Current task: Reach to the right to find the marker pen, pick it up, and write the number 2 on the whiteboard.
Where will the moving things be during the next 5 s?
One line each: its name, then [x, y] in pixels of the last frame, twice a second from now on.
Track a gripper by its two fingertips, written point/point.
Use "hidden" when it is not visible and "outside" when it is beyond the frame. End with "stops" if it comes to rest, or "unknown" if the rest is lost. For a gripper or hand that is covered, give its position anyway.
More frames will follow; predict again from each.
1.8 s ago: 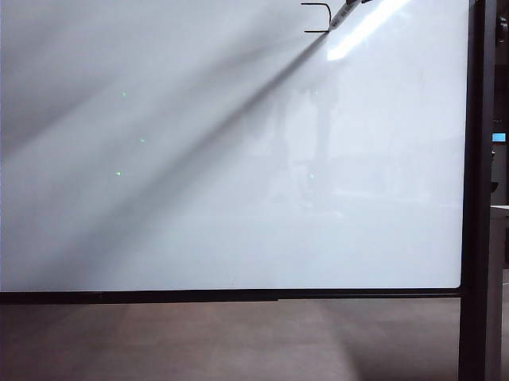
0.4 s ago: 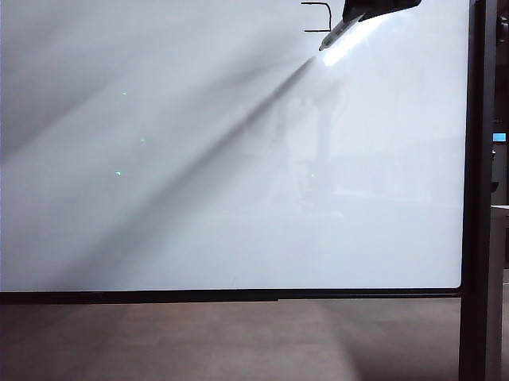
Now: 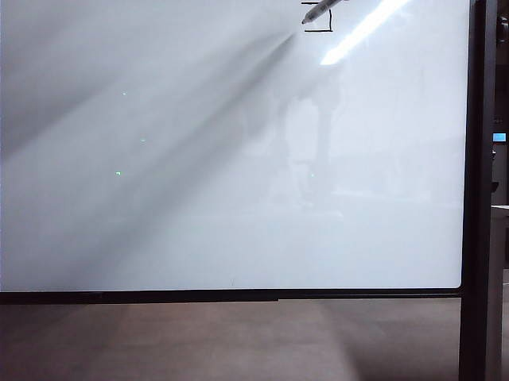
marker pen: [324, 7] [326, 9] [327, 12] [327, 14] [328, 17] [328, 23] [326, 31] [325, 39] [326, 41] [328, 42] [332, 43]
right gripper: [331, 0]/[345, 0] [331, 3]/[346, 3] [330, 8]/[346, 8] [331, 11]/[345, 10] [331, 13]/[345, 13] [330, 19]/[345, 18] [328, 28]/[343, 27] [327, 35]/[342, 34] [327, 37]/[342, 36] [329, 38]/[344, 37] [334, 39]/[348, 38]

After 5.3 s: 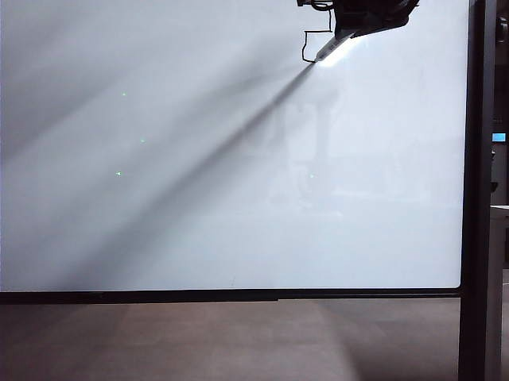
marker pen: [336, 44] [341, 44] [345, 44] [353, 43] [371, 24] hidden hidden hidden hidden hidden hidden
right gripper: [336, 39]/[351, 37] [342, 40]/[356, 37] [345, 40]/[359, 38] [353, 40]/[367, 37] [371, 17]/[387, 14] outside outside outside outside outside outside

